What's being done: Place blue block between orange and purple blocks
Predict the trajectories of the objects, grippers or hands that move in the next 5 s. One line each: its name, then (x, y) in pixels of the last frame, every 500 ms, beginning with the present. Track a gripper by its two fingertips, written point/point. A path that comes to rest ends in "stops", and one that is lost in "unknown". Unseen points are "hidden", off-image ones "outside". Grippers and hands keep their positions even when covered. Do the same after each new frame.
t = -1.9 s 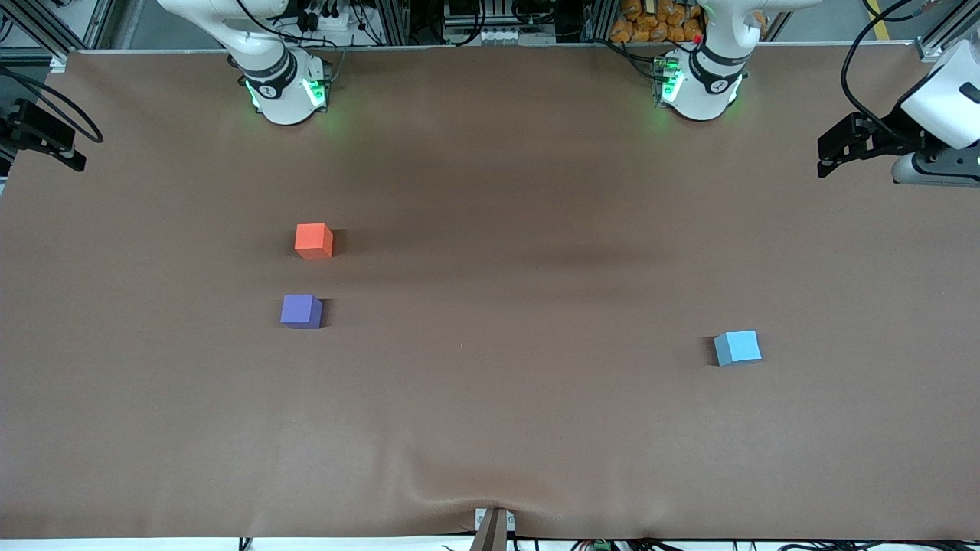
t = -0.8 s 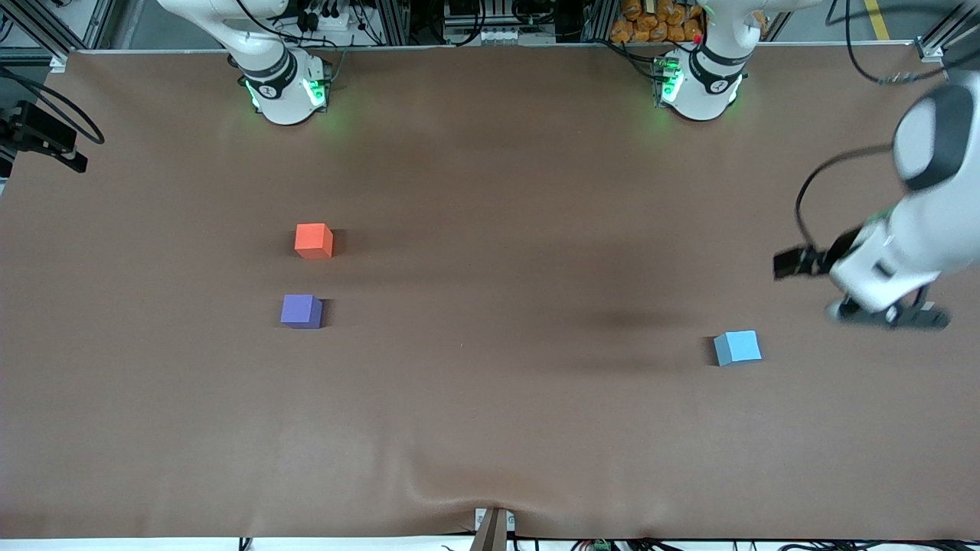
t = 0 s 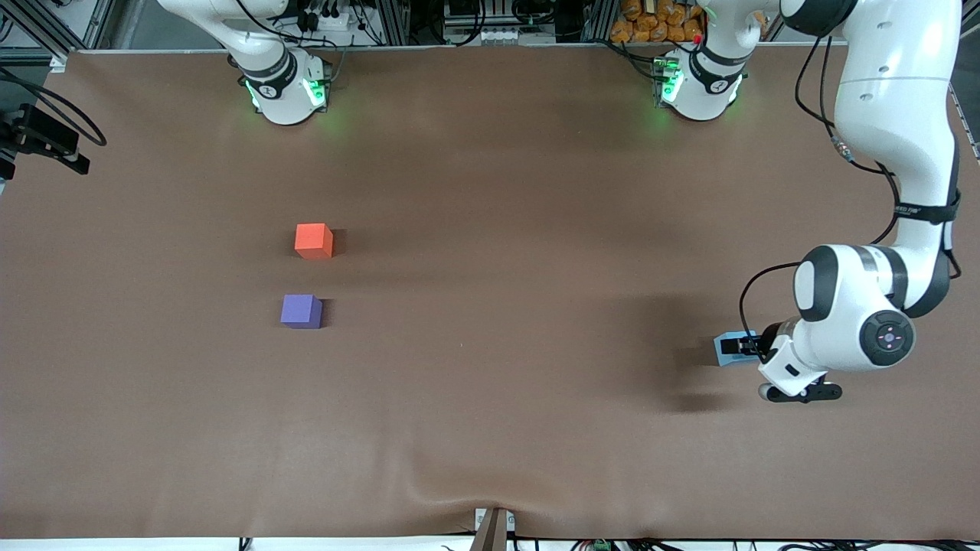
light blue block: (737, 347) (737, 347) (726, 355) hidden hidden (469, 245) stops
robot's left gripper: (727, 347)/(770, 345) (714, 346)/(755, 344) (714, 353)/(740, 352) (585, 325)/(609, 321) (476, 253)/(500, 252) (448, 239)/(481, 238) (481, 263)/(528, 255) (609, 288)/(660, 277) (730, 267)/(785, 268) (794, 245)/(854, 244) (814, 217)/(878, 213)
robot's right gripper: (15, 173)/(85, 168) (15, 173)/(85, 168) (15, 173)/(84, 168) (14, 173)/(83, 168) (16, 170)/(85, 165) (22, 173)/(90, 169) (49, 195)/(112, 190) (182, 236)/(235, 227) (333, 245)/(382, 241) (409, 248)/(451, 242) (434, 246)/(475, 240)

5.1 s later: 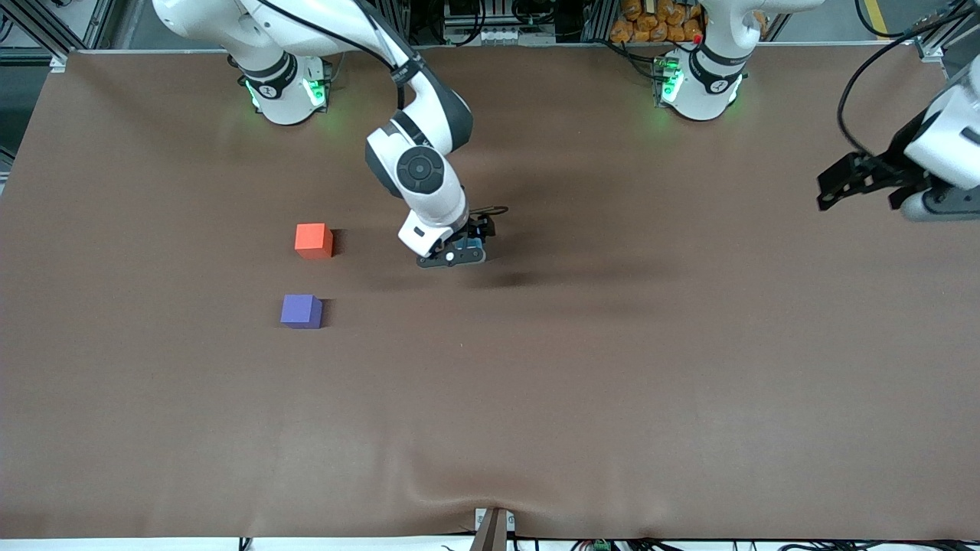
light blue block: (469, 245) (469, 245) (447, 259) (380, 273) (314, 271) (293, 270) (292, 270) (301, 271) stops
robot's left gripper: (822, 207)/(887, 204) (893, 193)/(961, 196) (845, 194)/(912, 197) (798, 178)/(866, 181) (806, 177)/(873, 180) (807, 177)/(874, 180) (809, 175)/(876, 181) (819, 176)/(887, 182) stops
robot's right gripper: (440, 244)/(480, 239) (452, 244)/(489, 241) (451, 253)/(476, 253) (357, 266)/(382, 271) (290, 262)/(313, 266) (269, 265)/(292, 268) (274, 265)/(297, 266) (286, 266)/(308, 267) (290, 269)/(312, 270) (294, 273)/(315, 274) (287, 272)/(321, 273)

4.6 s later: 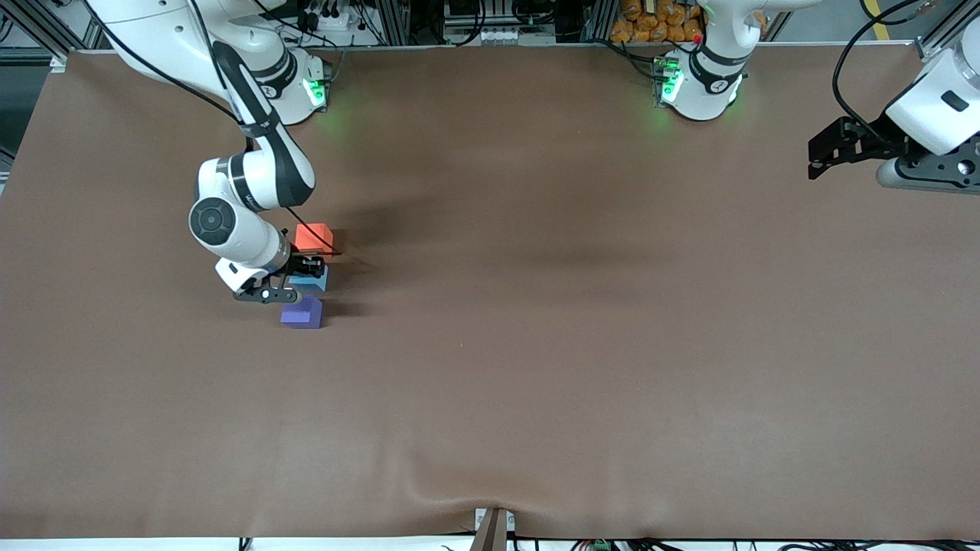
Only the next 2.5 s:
robot's right gripper: (294, 273)/(315, 274) (284, 271)/(322, 272) (240, 274)/(288, 275) (114, 240)/(172, 247) (23, 174)/(94, 180) (36, 178)/(105, 182)

